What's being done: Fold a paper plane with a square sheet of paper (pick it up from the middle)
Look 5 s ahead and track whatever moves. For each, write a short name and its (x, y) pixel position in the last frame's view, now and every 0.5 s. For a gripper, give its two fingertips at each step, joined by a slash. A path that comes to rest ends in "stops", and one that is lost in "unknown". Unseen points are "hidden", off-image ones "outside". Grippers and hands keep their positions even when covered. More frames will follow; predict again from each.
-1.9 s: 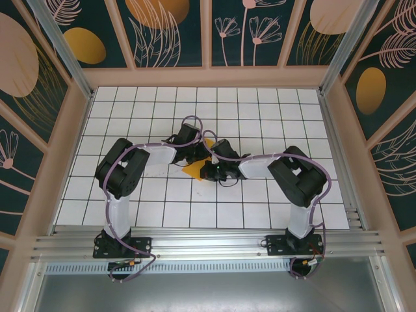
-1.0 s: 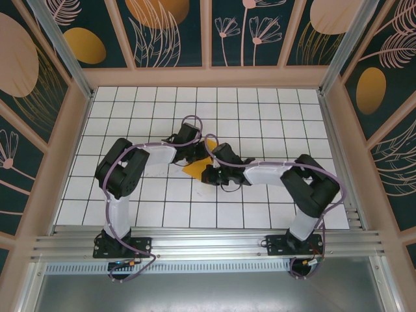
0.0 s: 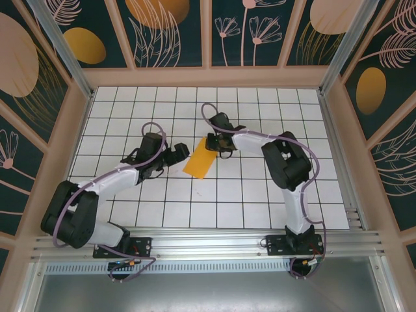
orange folded paper: (201, 158) (196, 172) stops
robot's left gripper: (169, 159)/(186, 151) (163, 166)/(180, 159) (169, 177)/(183, 170) (176, 184)/(188, 177) (180, 190)/(193, 183) (184, 189)/(196, 181) (189, 184)/(198, 178) (194, 177)/(202, 171) (196, 175)/(200, 172) stops
robot's right gripper: (209, 146)/(214, 146) (199, 160)/(204, 156) (197, 154)/(205, 154) (199, 159)/(207, 160) (199, 159)/(208, 160) (200, 159)/(208, 160) (200, 159)/(208, 160) (201, 159)/(208, 160) (202, 158)/(208, 160) (205, 159)/(211, 161) (203, 167)/(208, 169)

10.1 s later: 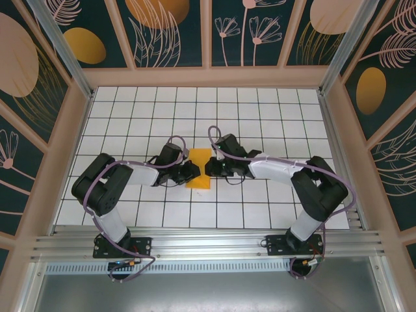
robot's left gripper: (199, 175)/(200, 174) (199, 175)/(200, 174) (199, 175)/(200, 174) (199, 175)/(200, 174) (199, 175)/(200, 174) (199, 175)/(200, 174) (199, 175)/(200, 174) (199, 175)/(200, 174) (199, 174)/(200, 173) (195, 169)/(197, 168) (188, 160)/(191, 159)
robot's right gripper: (206, 171)/(208, 171) (204, 182)/(204, 182) (207, 184)/(207, 184) (206, 185)/(207, 185) (207, 186)/(207, 186) (207, 186)/(208, 187) (205, 182)/(206, 182) (207, 186)/(209, 186) stops

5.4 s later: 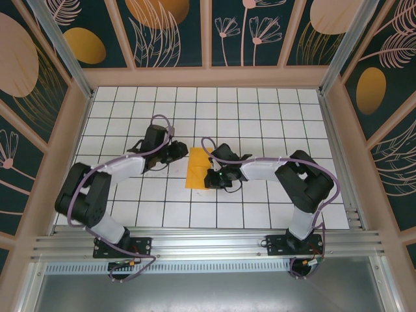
robot's left gripper: (184, 152)/(187, 151) (197, 169)/(199, 168) (196, 169)/(197, 169) (196, 169)/(197, 168) (196, 169)/(197, 168) (196, 169)/(197, 168) (196, 169)/(197, 168) (197, 165)/(199, 164) (204, 174)/(205, 173) stops
robot's right gripper: (207, 187)/(208, 187) (207, 187)/(208, 187) (207, 186)/(208, 186) (199, 176)/(200, 176) (202, 180)/(203, 180) (202, 182)/(203, 182) (207, 186)/(207, 186) (209, 189)/(209, 189) (209, 189)/(209, 189) (208, 188)/(208, 188) (208, 186)/(208, 186)

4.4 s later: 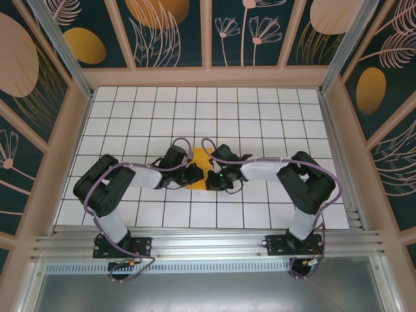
robot's left gripper: (203, 177)/(204, 177) (203, 176)/(204, 176) (200, 174)/(201, 173) (191, 164)/(193, 164) (181, 151)/(187, 148) (183, 168)/(188, 164) (191, 174)/(197, 170) (194, 174)/(199, 169) (194, 174)/(200, 169) (197, 172)/(200, 168) (199, 168)/(199, 168)
robot's right gripper: (208, 188)/(208, 188) (207, 185)/(207, 185) (209, 186)/(209, 186) (209, 186)/(209, 186) (203, 176)/(207, 176) (202, 163)/(206, 163) (206, 166)/(209, 166) stops

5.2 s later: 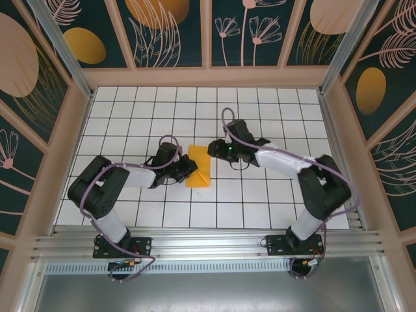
orange folded paper: (199, 166) (181, 133) (180, 138) (184, 142) (195, 150) (197, 157) (195, 161) (194, 164) (194, 166) (197, 166) (203, 164)
robot's left gripper: (198, 168)/(198, 168) (183, 136)/(183, 136) (177, 147)/(178, 147) (191, 158)/(193, 159) (198, 148)/(214, 151) (184, 154)/(191, 153) (187, 164)/(190, 163) (185, 173)/(189, 171) (178, 164)/(183, 161) (180, 164)/(185, 161) (193, 161)/(198, 160)
robot's right gripper: (210, 151)/(218, 154) (234, 142)/(252, 149) (255, 144)/(272, 155) (260, 147)/(276, 160) (255, 149)/(270, 161) (220, 158)/(234, 164) (217, 159)/(229, 164) (213, 163)/(224, 168) (193, 173)/(197, 174) (197, 180)/(201, 180) (204, 168)/(214, 169)

